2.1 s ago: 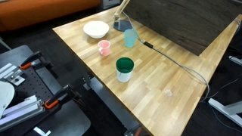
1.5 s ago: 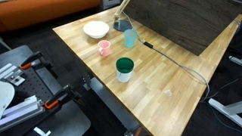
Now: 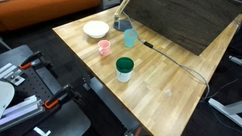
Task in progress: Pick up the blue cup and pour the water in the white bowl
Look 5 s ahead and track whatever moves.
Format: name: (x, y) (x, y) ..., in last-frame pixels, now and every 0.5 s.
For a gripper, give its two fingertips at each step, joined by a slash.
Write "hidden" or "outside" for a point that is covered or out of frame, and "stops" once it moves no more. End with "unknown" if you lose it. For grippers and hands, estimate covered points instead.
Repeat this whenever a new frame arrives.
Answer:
gripper: outside outside outside outside outside outside outside outside outside (132, 7)/outside (132, 7)/outside

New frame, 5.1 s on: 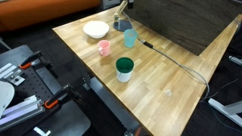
gripper: (131, 7)/outside (131, 6)/outside (135, 12)/outside (133, 12)/outside (139, 17)/(146, 3) (132, 31)/(140, 19) (133, 34)/(141, 22) (131, 34)/(139, 23) (130, 38)/(139, 28) (129, 39)/(137, 30) (128, 41)/(137, 32)

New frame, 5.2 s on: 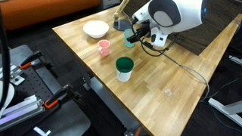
translucent blue cup: (130, 38) (131, 37) (133, 36) (131, 35) (124, 31) (119, 28) (117, 26) (116, 25) (112, 24) (116, 24) (113, 22)
gripper: (128, 41)/(136, 32) (127, 42)/(135, 35) (130, 41)/(136, 36) (130, 39)/(136, 33) (123, 36)/(128, 30) (119, 31)/(121, 26) (117, 29)/(119, 24) (117, 28)/(119, 23) (110, 26)/(114, 22) (115, 27)/(121, 24) (111, 22)/(118, 18)

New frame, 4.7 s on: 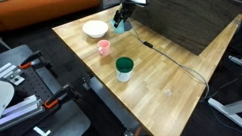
translucent blue cup: (118, 25) (110, 21) (102, 17) (96, 15) (93, 17) (94, 21) (97, 18) (95, 18) (95, 17) stops
gripper: (116, 27)/(122, 23) (108, 21)/(114, 17) (99, 21)/(106, 18) (93, 16)/(101, 14) (88, 21)/(97, 20) (90, 23)/(99, 24) (94, 19)/(103, 20) (92, 18)/(101, 21) (92, 16)/(100, 20) stops

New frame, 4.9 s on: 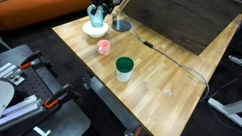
translucent blue cup: (96, 16) (97, 17) (94, 19) (91, 21) (88, 21) (86, 21) (85, 20) (87, 19) (94, 21) (99, 26) (101, 27)
gripper: (93, 15)/(101, 20) (94, 15)/(102, 20) (90, 18)/(101, 23) (85, 20)/(97, 26) (83, 19)/(94, 26) (81, 18)/(92, 26) (80, 18)/(92, 26) (81, 17)/(93, 25) (89, 19)/(100, 24) (94, 26)/(105, 30) (95, 26)/(106, 28)

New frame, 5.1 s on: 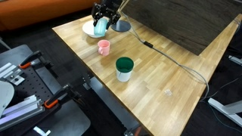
translucent blue cup: (101, 27) (109, 31) (115, 29) (117, 31) (119, 32) (122, 34) (127, 35) (129, 36) (128, 38) (127, 39) (125, 41)
gripper: (95, 26)/(106, 29) (103, 31)/(114, 32) (109, 30)/(119, 30) (114, 34)/(125, 34) (115, 35)/(126, 35) (116, 35)/(126, 35) (121, 37)/(130, 37) (124, 38)/(133, 37) (124, 39)/(134, 36) (122, 41)/(132, 38) (118, 36)/(130, 33)

